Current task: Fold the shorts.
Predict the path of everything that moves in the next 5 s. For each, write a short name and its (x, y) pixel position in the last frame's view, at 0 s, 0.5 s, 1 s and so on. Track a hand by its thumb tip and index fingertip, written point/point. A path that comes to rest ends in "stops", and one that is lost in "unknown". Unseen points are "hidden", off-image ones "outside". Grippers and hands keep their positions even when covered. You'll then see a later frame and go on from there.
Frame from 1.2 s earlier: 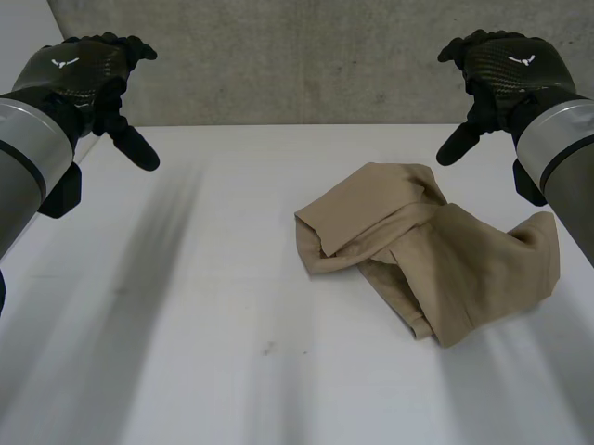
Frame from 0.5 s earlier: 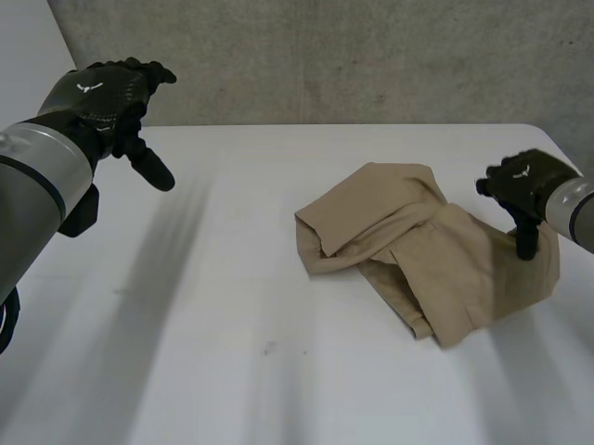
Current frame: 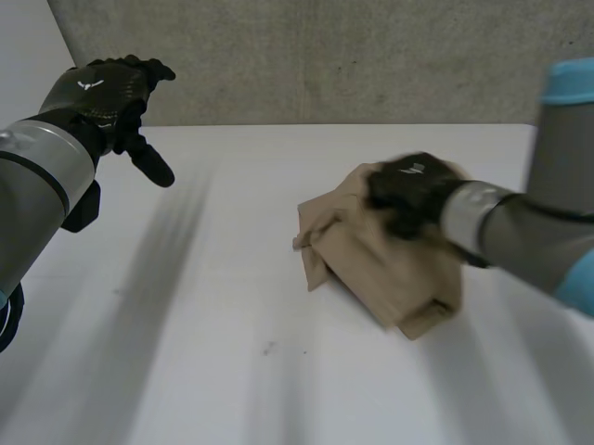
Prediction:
tan shorts: (382, 245) (301, 271) (256, 281) (264, 269) (273, 256) (273, 249) (262, 250) (257, 247) (263, 249) (267, 252) (272, 252)
left robot hand: (168, 181)/(172, 77) (170, 208)/(176, 107) (171, 235)/(179, 138) (170, 262)/(182, 170) (168, 289)/(185, 202) (158, 298)/(173, 212) (135, 279)/(140, 189) (123, 285)/(123, 195) (136, 327)/(141, 254) (145, 341)/(151, 289) (165, 334)/(170, 293)
right robot hand: (392, 229)/(368, 201) (370, 259)/(339, 197) (362, 271)/(328, 189) (375, 257)/(344, 176) (388, 242)/(360, 164) (381, 255)/(358, 186) (344, 309)/(327, 258) (327, 309)/(314, 279) (364, 281)/(351, 254) (390, 275)/(375, 244) (388, 281)/(374, 252)

